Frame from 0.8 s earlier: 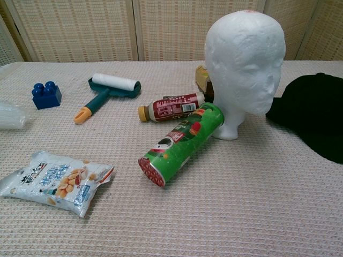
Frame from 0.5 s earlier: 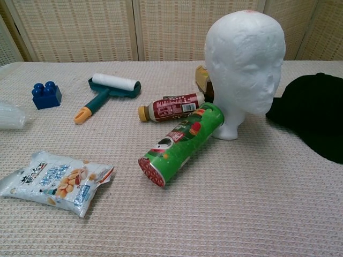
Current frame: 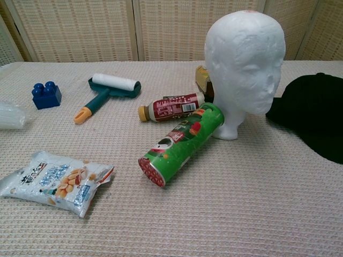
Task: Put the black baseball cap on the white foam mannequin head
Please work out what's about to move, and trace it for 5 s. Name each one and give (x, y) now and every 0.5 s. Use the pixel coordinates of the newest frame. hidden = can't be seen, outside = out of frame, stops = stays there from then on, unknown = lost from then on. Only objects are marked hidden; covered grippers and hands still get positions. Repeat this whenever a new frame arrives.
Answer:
black baseball cap: (323, 115) (323, 115) (323, 115) (323, 115) (323, 115) (318, 112) (310, 99) (303, 87) (303, 79) (307, 73) (317, 66)

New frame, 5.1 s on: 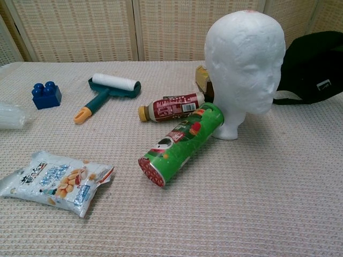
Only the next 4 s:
black baseball cap: (319, 64) (309, 20) (266, 1) (227, 0) (237, 2) (252, 16) (254, 35) stops

